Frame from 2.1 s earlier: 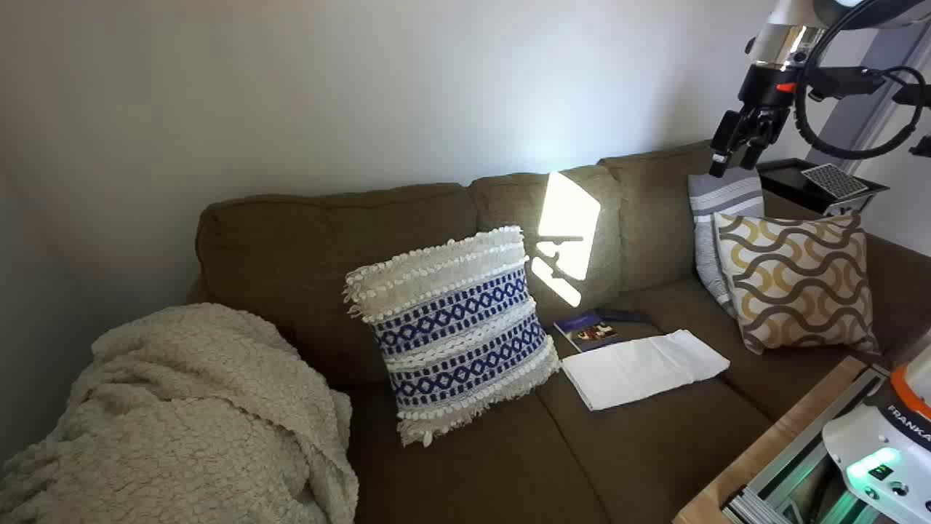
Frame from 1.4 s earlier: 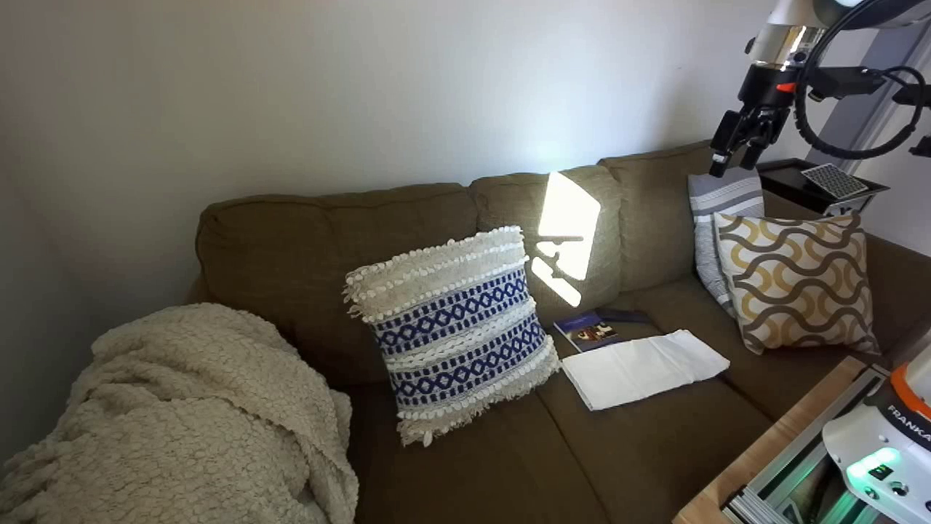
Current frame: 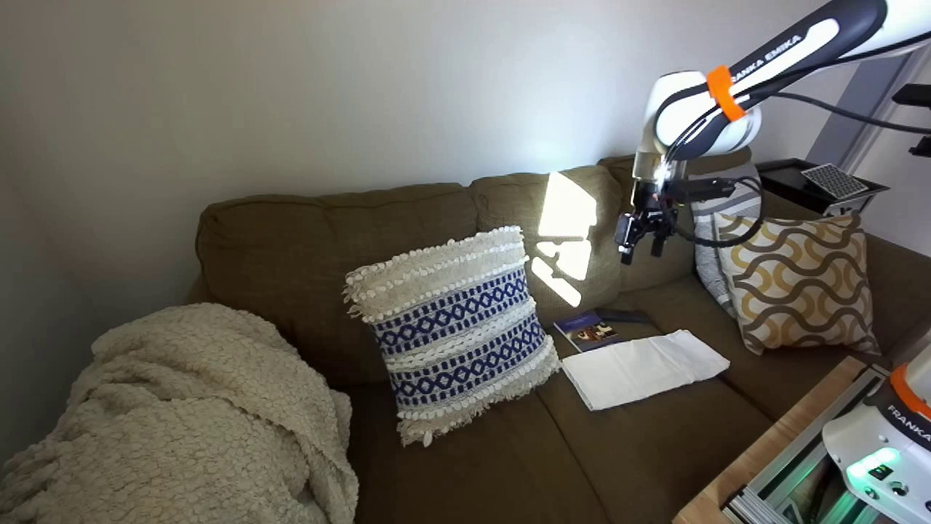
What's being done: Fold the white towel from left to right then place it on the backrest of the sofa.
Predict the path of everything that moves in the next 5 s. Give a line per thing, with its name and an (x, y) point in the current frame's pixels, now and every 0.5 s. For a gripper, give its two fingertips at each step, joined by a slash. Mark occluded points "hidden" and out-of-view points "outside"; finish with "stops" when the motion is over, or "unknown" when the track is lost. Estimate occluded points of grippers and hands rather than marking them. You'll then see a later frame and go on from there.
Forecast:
gripper: (656, 256)/(629, 263) (627, 300)/(599, 306) (623, 300)/(595, 307) (624, 327)/(594, 340) (607, 347)/(579, 361) (596, 347)/(569, 361) (596, 349)/(569, 363) (591, 366)/(566, 382) (585, 379)/(560, 395) (580, 388)/(564, 399) (580, 390)/(577, 392)

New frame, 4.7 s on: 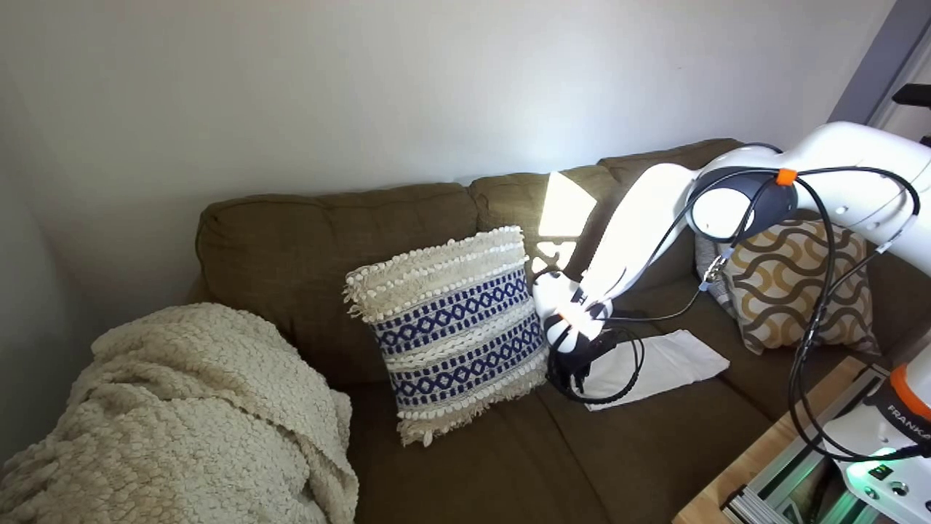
gripper: (580, 390)/(570, 397) (580, 389)/(579, 390) (582, 380)/(581, 381) (604, 365)/(603, 365) (609, 360)/(601, 365) (602, 364)/(580, 379) (596, 375)/(579, 386) (592, 371)/(570, 386) (597, 379)/(585, 387) (609, 369)/(608, 370) (637, 356)/(636, 357)

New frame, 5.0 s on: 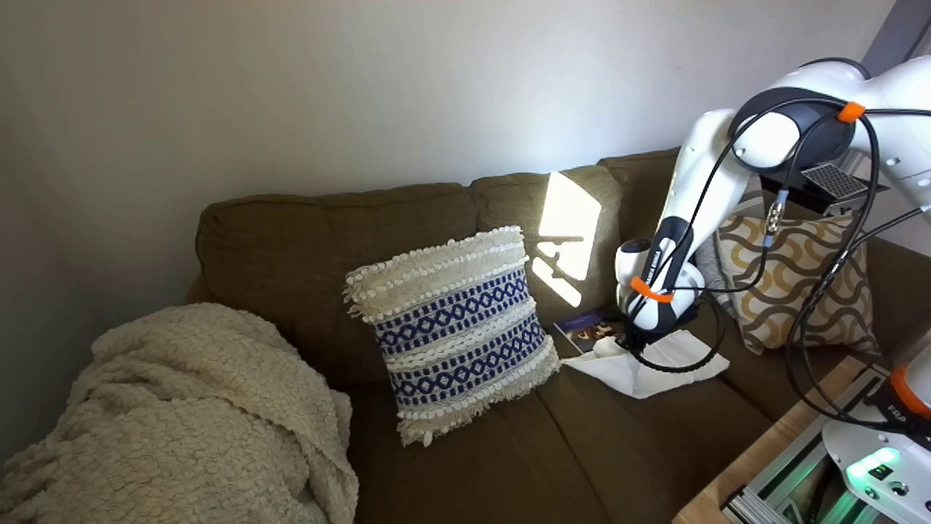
white towel: (650, 364) (657, 364) (663, 363) (671, 361) (680, 358) (688, 355) stops
gripper: (637, 356)/(636, 357) (659, 356)/(658, 357) (667, 353)/(665, 354) (703, 359)/(702, 360) (727, 352)/(725, 353) (734, 342)/(733, 342) (741, 329)/(727, 336) (719, 323)/(693, 335) (691, 342)/(663, 351) (675, 355)/(647, 364) (667, 361)/(643, 369)

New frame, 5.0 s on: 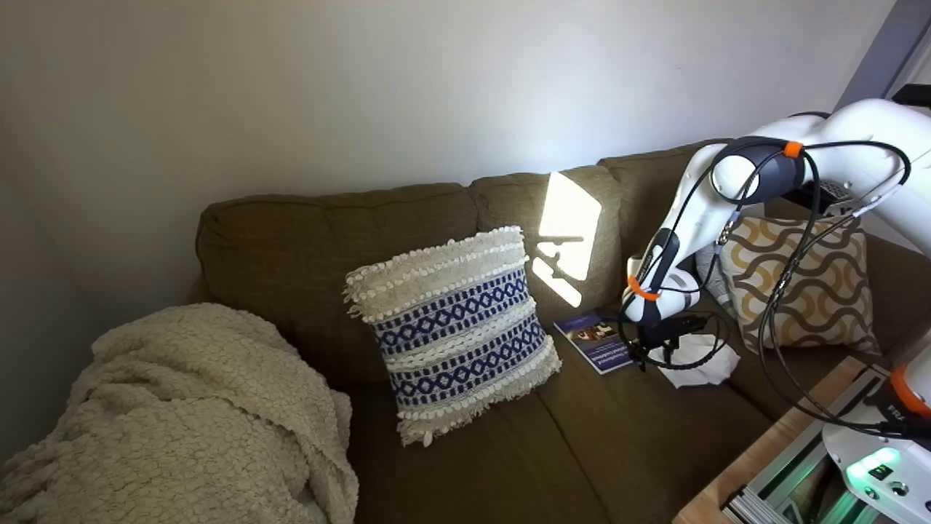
white towel: (689, 358) (691, 358) (692, 358) (692, 358) (695, 357) (696, 353) (684, 342) (668, 329) (659, 316) (657, 300) (662, 271)
gripper: (667, 361)/(643, 369) (658, 365)/(650, 367) (660, 363)/(655, 365) (673, 360)/(653, 368) (666, 364)/(662, 366) (667, 354)/(665, 355) (671, 330)/(669, 331) (678, 309)/(676, 309) (677, 306)/(675, 307) (680, 279)/(677, 280) (687, 247)/(684, 247)

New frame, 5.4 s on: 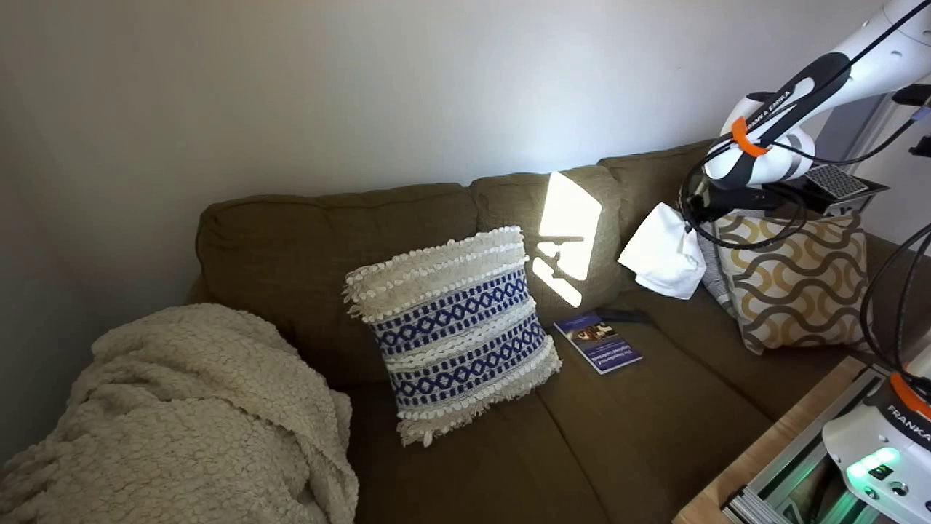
white towel: (663, 255) (663, 256) (653, 238) (640, 216) (628, 191) (617, 171) (608, 157) (605, 146) (595, 151) (577, 172) (573, 175)
gripper: (690, 232)/(688, 231) (690, 232)/(687, 232) (677, 220)/(674, 220) (662, 188)/(659, 188) (655, 160)/(652, 159) (641, 141)/(639, 140) (622, 123)/(620, 122) (631, 112)/(629, 111) (608, 118)/(606, 117) (579, 144)/(577, 143) (565, 147)/(563, 146)

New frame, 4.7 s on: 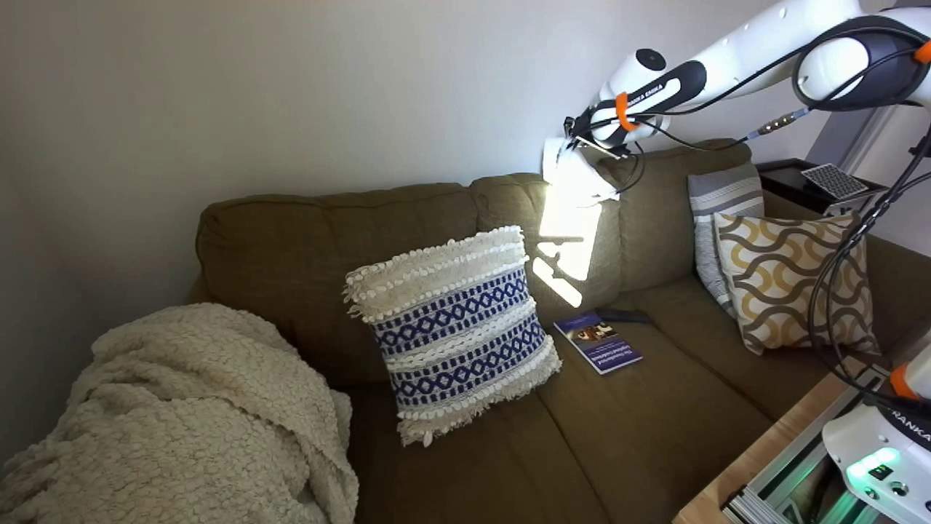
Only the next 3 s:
white towel: (576, 175) (570, 175) (569, 175) (568, 187) (567, 196) stops
gripper: (571, 148)/(570, 147) (569, 151)/(562, 148) (581, 154)/(560, 143) (571, 151)/(545, 139) (588, 144)/(562, 136) (612, 135)/(585, 133) (641, 131)/(613, 134)

